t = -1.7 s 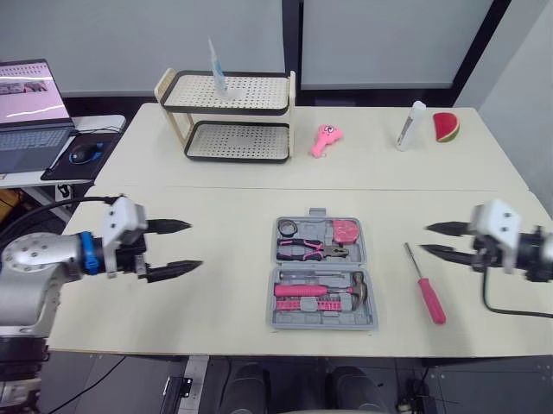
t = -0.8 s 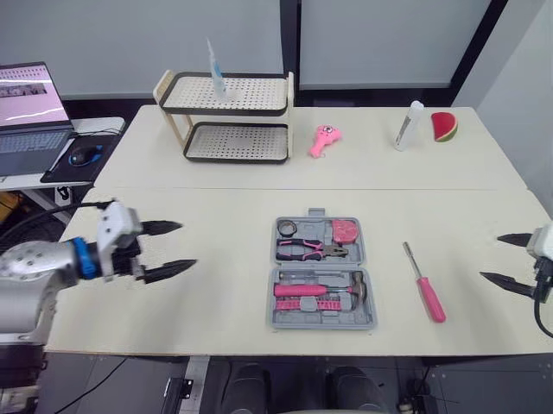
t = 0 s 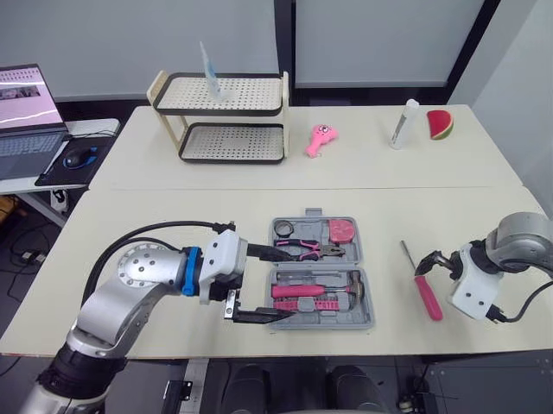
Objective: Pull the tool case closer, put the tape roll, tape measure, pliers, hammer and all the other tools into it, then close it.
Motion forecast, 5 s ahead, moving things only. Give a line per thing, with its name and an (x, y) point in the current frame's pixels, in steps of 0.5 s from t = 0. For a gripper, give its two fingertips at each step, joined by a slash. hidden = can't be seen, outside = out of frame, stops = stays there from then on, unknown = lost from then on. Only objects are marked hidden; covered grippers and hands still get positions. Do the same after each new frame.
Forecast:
pink-handled screwdriver: (427, 289) (427, 289) (425, 293) (455, 278) (443, 278) (435, 285) stops
left gripper: (295, 258)/(296, 313) (293, 259)/(298, 313) (296, 257)/(298, 312) (294, 257)/(295, 311) (296, 247)/(298, 300) (296, 244)/(299, 298) (295, 246)/(296, 300) (297, 240)/(299, 294) (303, 243)/(305, 298) (309, 246)/(311, 302) (310, 247)/(312, 303)
right gripper: (435, 258)/(415, 275) (429, 267)/(413, 277) (424, 277)/(416, 283) (452, 270)/(450, 280) (444, 275)/(439, 283) (435, 280)/(428, 287) (480, 265)/(455, 286) (485, 278)/(461, 304) (463, 279)/(445, 298) (441, 280)/(428, 291) (434, 282)/(426, 289)

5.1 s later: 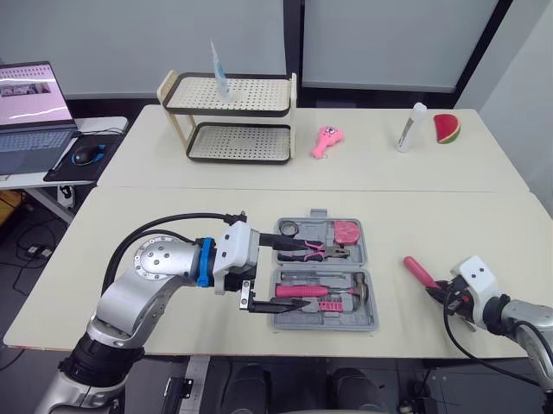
pink-handled screwdriver: (434, 286) (347, 301) (319, 318) (312, 318) (314, 315) (314, 317) (314, 317) (314, 317) (314, 317) (314, 317) (319, 324)
left gripper: (310, 247)/(312, 303) (257, 281)/(251, 336) (245, 292)/(238, 347) (241, 296)/(233, 351) (241, 296)/(232, 351) (242, 290)/(235, 346) (243, 289)/(236, 343) (241, 277)/(237, 329) (249, 265)/(249, 280) (269, 266)/(268, 270) (282, 269)/(280, 273)
right gripper: (433, 282)/(426, 289) (352, 300)/(348, 309) (321, 313)/(319, 322) (313, 314)/(312, 323) (316, 312)/(315, 321) (310, 299)/(308, 314) (312, 312)/(309, 321) (316, 302)/(314, 307) (374, 265)/(372, 268) (369, 263)/(368, 266) (368, 268)/(366, 271)

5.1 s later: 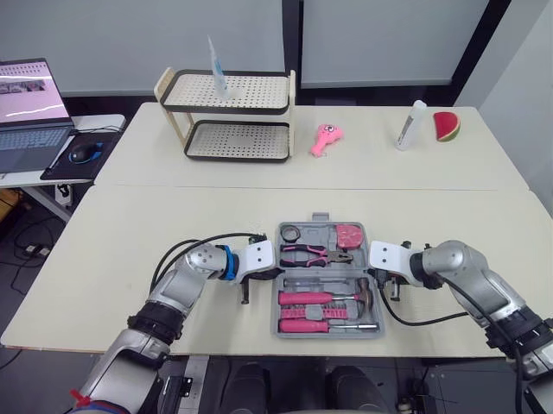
pink-handled screwdriver: (321, 326) (323, 338) (323, 340) (323, 340) (323, 340) (323, 340) (323, 340) (323, 340) (322, 342) (321, 345) (321, 347)
grey tool case: (327, 279) (331, 289) (330, 291) (330, 291) (330, 291) (330, 291) (330, 291) (329, 290) (324, 289) (320, 292) (323, 306)
black tape roll: (290, 234) (294, 240) (291, 242) (291, 242) (291, 242) (291, 242) (291, 242) (289, 242) (281, 241) (274, 245) (279, 275)
pink tape measure: (349, 236) (354, 244) (351, 245) (351, 245) (351, 245) (351, 245) (351, 245) (350, 244) (344, 239) (342, 239) (359, 267)
pink and black pliers: (315, 256) (319, 265) (317, 266) (317, 266) (317, 266) (317, 266) (317, 266) (316, 266) (309, 266) (305, 268) (307, 280)
pink-handled hammer: (327, 298) (329, 308) (328, 309) (328, 309) (328, 309) (328, 309) (328, 309) (328, 309) (325, 310) (322, 312) (322, 315)
left gripper: (284, 270)/(283, 273) (287, 279)/(284, 282) (286, 280)/(284, 284) (250, 279)/(250, 282) (295, 313)/(294, 317) (315, 321)/(314, 326) (317, 324)/(317, 328) (315, 326)/(314, 330) (315, 328)/(314, 332) (305, 329)/(304, 333) (230, 365)/(228, 369)
right gripper: (369, 269)/(367, 272) (373, 280)/(372, 283) (372, 281)/(371, 284) (404, 261)/(403, 265) (388, 243)/(387, 246) (373, 235)/(373, 238) (359, 234)/(359, 237) (345, 221)/(345, 223) (344, 211)/(344, 214) (343, 204)/(344, 207) (365, 229)/(361, 238)

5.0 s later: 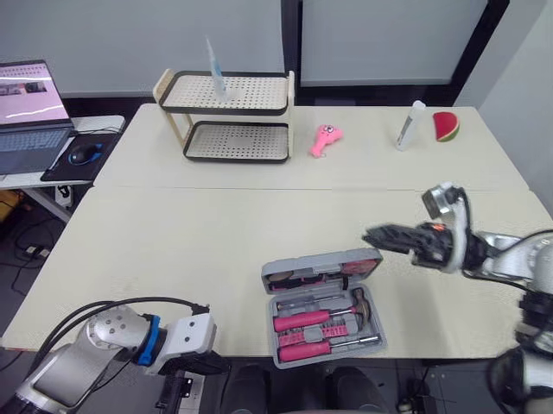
grey tool case: (323, 306) (321, 297) (321, 297) (322, 296) (325, 295) (331, 293) stops
black tape roll: (279, 275) (275, 251) (275, 251) (277, 250) (282, 248) (294, 243) (301, 241) (299, 243) stops
pink tape measure: (359, 267) (334, 245) (334, 245) (337, 245) (342, 246) (354, 247) (361, 248) (359, 248) stops
pink and black pliers: (307, 280) (304, 273) (304, 273) (306, 272) (310, 270) (319, 267) (325, 266) (323, 268) stops
pink-handled hammer: (322, 315) (322, 315) (322, 315) (323, 314) (325, 313) (330, 311) stops
left gripper: (230, 365)/(228, 369) (250, 329)/(249, 333) (261, 308)/(261, 312) (257, 293)/(257, 297) (274, 289)/(273, 292) (288, 282)/(286, 285) (292, 279)/(290, 282) (283, 286)/(282, 289) (282, 303)/(282, 306) (313, 324)/(312, 328) (326, 329)/(325, 333)
right gripper: (365, 229)/(361, 238) (378, 299)/(378, 317) (386, 257)/(378, 268) (378, 271)/(375, 283) (370, 277)/(367, 282) (375, 282)/(373, 285) (380, 284)/(378, 287) (385, 282)/(383, 284) (390, 267)/(388, 269) (382, 242)/(381, 245) (367, 236)/(367, 239)

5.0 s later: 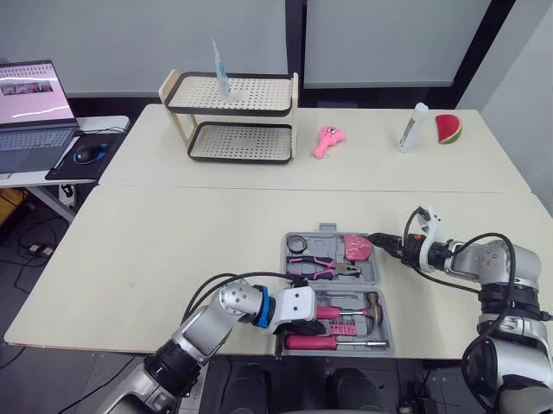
grey tool case: (334, 293) (331, 295) (327, 298) (327, 296) (329, 307) (332, 322) (332, 326) (335, 323) (337, 320) stops
black tape roll: (296, 244) (292, 246) (283, 248) (282, 247) (283, 252) hidden hidden hidden hidden hidden hidden
pink tape measure: (356, 248) (353, 248) (345, 246) (351, 246) (357, 250) hidden hidden hidden hidden hidden hidden
left gripper: (326, 329)/(325, 333) (322, 329)/(321, 334) (321, 335)/(320, 339) (318, 337)/(318, 341) (279, 336)/(278, 342) (245, 337)/(244, 342) (266, 325)/(265, 330) (279, 314)/(278, 318) (283, 307)/(281, 312) (254, 280)/(256, 294) (209, 241)/(218, 272)
right gripper: (367, 236)/(367, 239) (347, 228)/(348, 230) (340, 229)/(341, 231) (341, 213)/(342, 215) (354, 232)/(354, 244) (376, 275)/(373, 282) (388, 299)/(387, 310) (392, 312)/(392, 321) (393, 314)/(393, 320) (411, 289)/(409, 299) (439, 252)/(434, 270)

